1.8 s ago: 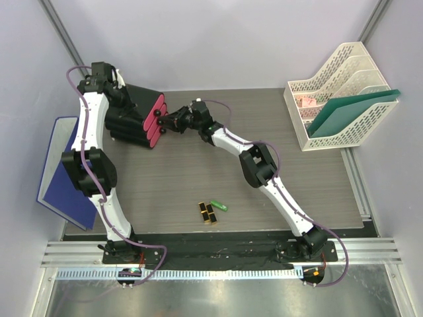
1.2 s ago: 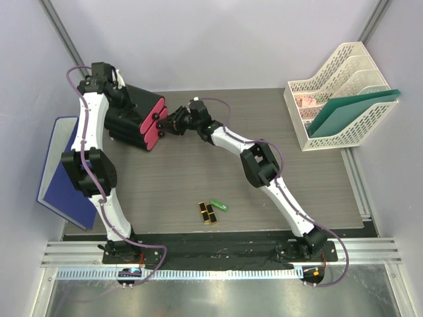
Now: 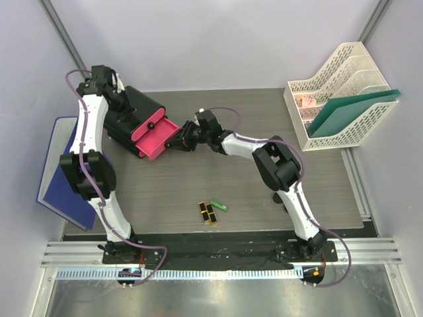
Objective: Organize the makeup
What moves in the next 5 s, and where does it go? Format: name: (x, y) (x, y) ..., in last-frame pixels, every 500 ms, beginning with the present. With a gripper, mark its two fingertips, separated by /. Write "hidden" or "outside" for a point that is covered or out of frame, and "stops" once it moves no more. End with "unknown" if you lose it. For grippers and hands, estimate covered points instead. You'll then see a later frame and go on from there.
round black compact: (280, 196) (280, 196) (280, 196) (280, 196) (280, 196) (274, 189) (266, 179) (229, 155) (195, 137) (173, 130) (168, 129)
robot's right gripper: (167, 144)/(170, 148) (169, 147)/(177, 155) (187, 154)/(203, 157) (255, 192)/(277, 188) (270, 200)/(294, 200) (268, 196)/(286, 197) (264, 185)/(275, 186) (227, 155)/(237, 154) (188, 136)/(198, 135) (165, 127)/(174, 128) (162, 131)/(171, 132)

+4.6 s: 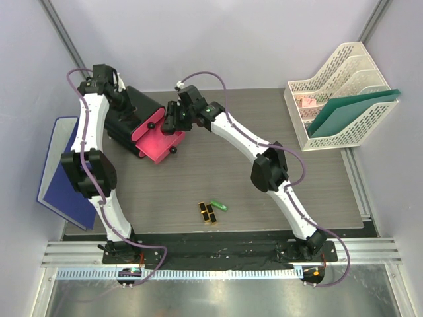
round black compact: (168, 129) (168, 129) (167, 140) (170, 143) stops
round black compact: hidden hidden hidden hidden (291, 209) (291, 209) (289, 208) (286, 206) (239, 167) (193, 130) (170, 124)
robot's right gripper: (162, 130)/(171, 130) (162, 130)/(171, 131) (159, 129)/(174, 130) (189, 130)/(206, 132) (265, 177)/(285, 182) (277, 213)/(300, 218) (282, 209)/(298, 214) (280, 206)/(291, 209) (234, 171)/(244, 171) (191, 133)/(201, 133) (165, 128)/(174, 129)

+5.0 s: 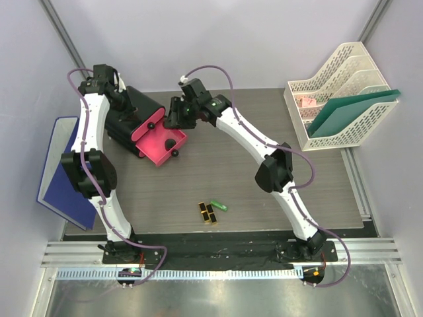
pink drawer with black knob: (160, 140) (160, 140) (160, 140) (162, 142) (163, 142) (163, 143) (160, 140) (155, 137) (147, 129) stops
round black compact: (170, 143) (170, 143) (170, 143) hidden (173, 146) (174, 146) (170, 143) (163, 138) hidden hidden hidden
round black compact: (169, 124) (152, 144) (154, 144) (162, 155) (163, 156) (164, 158) (159, 154) (152, 148) hidden hidden hidden
robot's right gripper: (165, 128)/(174, 129) (150, 148)/(159, 148) (151, 149)/(161, 149) (150, 149)/(163, 149) (183, 132)/(183, 132) (200, 156)/(200, 156) (180, 163)/(180, 163) (170, 152)/(170, 152) (159, 140)/(159, 140) (156, 134)/(157, 135) (158, 143)/(165, 152)

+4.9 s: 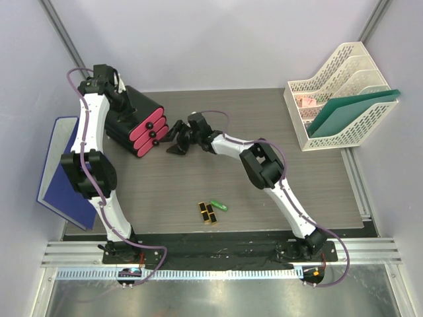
pink drawer with black knob: (146, 135) (146, 135) (146, 135) (146, 135) (156, 143) (162, 148) stops
robot's right gripper: (159, 143)/(166, 152) (154, 144)/(160, 151) (153, 143)/(157, 149) (154, 144)/(156, 148) (170, 155)/(173, 158) (175, 157)/(186, 167) (194, 162)/(210, 163) (220, 200)/(231, 192) (223, 205)/(233, 196) (219, 210)/(227, 202) (224, 205)/(225, 204)

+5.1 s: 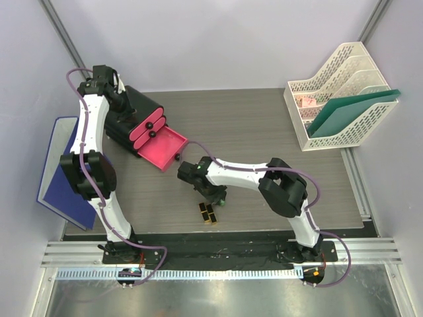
small green tube: (218, 200) hidden (173, 149) (167, 147) (168, 148) (177, 147) stops
robot's left gripper: (139, 122)/(139, 122) (139, 122)/(139, 122) (139, 122)/(139, 122) (139, 122)/(139, 122) (139, 122)/(139, 122) (139, 122)/(139, 122) (146, 138)/(146, 138) (147, 136)/(147, 136) (142, 109)/(142, 109) (137, 119)/(137, 119) (137, 120)/(137, 120)
robot's right gripper: (221, 201)/(223, 199) (182, 163)/(184, 161) (174, 143)/(177, 143) (160, 147)/(175, 146) (190, 169)/(206, 163) (207, 217)/(219, 206) (215, 225)/(224, 214) (216, 222)/(224, 213) (215, 221)/(224, 211) (210, 223)/(220, 211) (208, 219)/(217, 208)

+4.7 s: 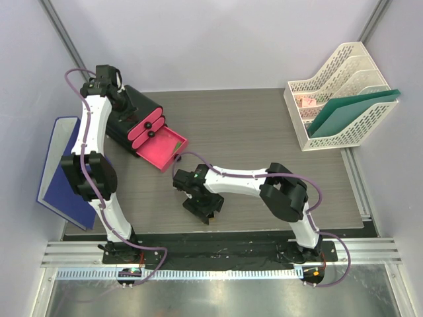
black and gold lipstick: (208, 211) (211, 205) (213, 197) hidden (157, 139) (163, 139) (160, 148) (164, 151) stops
robot's left gripper: (137, 120)/(137, 120) (137, 120)/(137, 120) (137, 120)/(137, 120) (138, 120)/(138, 120) (138, 120)/(138, 120) (138, 120)/(138, 120) (138, 120)/(138, 120) (139, 124)/(139, 124) (141, 128)/(141, 128) (141, 129)/(141, 129) (143, 121)/(143, 121)
robot's right gripper: (208, 223)/(218, 211) (211, 214)/(218, 206) (216, 194)/(220, 191) (177, 152)/(181, 149) (159, 149)/(163, 147) (164, 146)/(168, 145) (159, 146)/(175, 145) (172, 161)/(189, 152) (185, 216)/(195, 198) (194, 204)/(195, 202) (191, 194)/(194, 190)

